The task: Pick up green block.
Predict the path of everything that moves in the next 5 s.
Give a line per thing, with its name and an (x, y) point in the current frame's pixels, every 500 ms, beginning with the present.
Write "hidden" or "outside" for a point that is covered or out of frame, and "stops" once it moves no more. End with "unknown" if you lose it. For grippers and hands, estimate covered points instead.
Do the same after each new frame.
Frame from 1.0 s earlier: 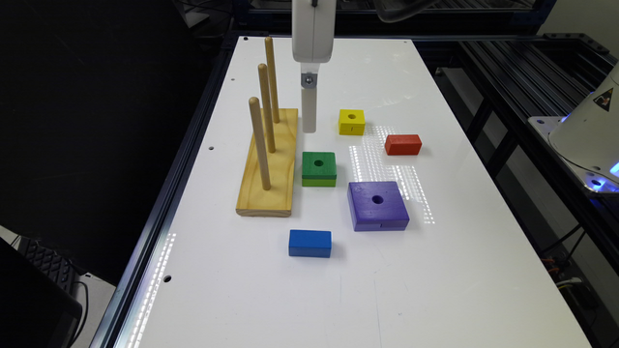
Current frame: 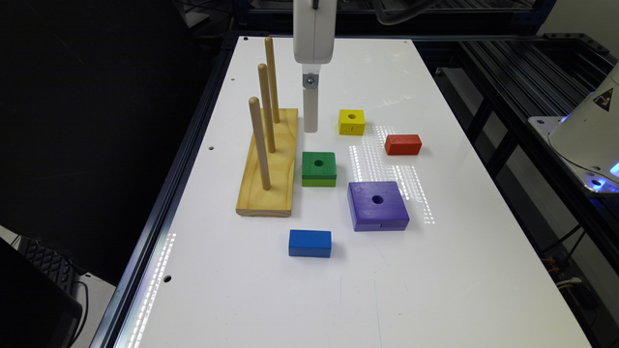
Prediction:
gripper: (310, 101) (312, 102) (318, 102) (333, 97) (335, 98) (336, 109) (331, 115) (327, 122) (327, 128) (325, 135) (325, 141)

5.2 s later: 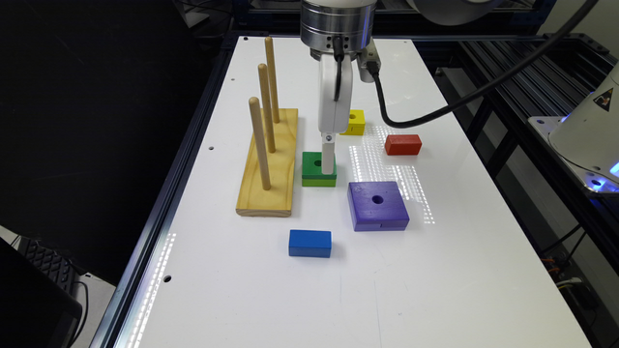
green block with hole: (318, 168) (318, 168) (318, 168) (318, 168) (318, 168) (318, 168) (318, 168) (318, 168) (318, 167) (319, 160) (320, 143)
gripper: (325, 142) (324, 141) (322, 149) (320, 149) (317, 150) (313, 161) (312, 161) (312, 162) (312, 162) (312, 161) (312, 144)

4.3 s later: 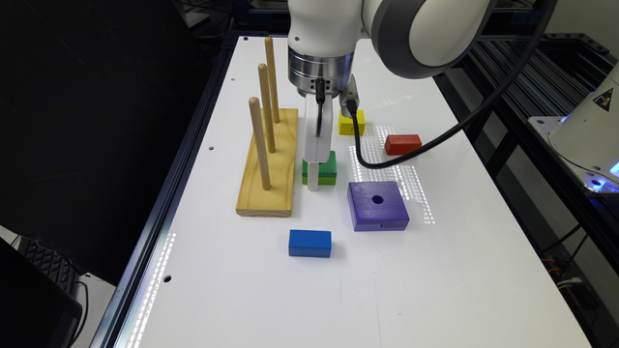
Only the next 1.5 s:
green block with hole: (318, 167) (320, 150) (321, 132) (322, 115)
gripper: (312, 162) (311, 150) (312, 130) (314, 114)

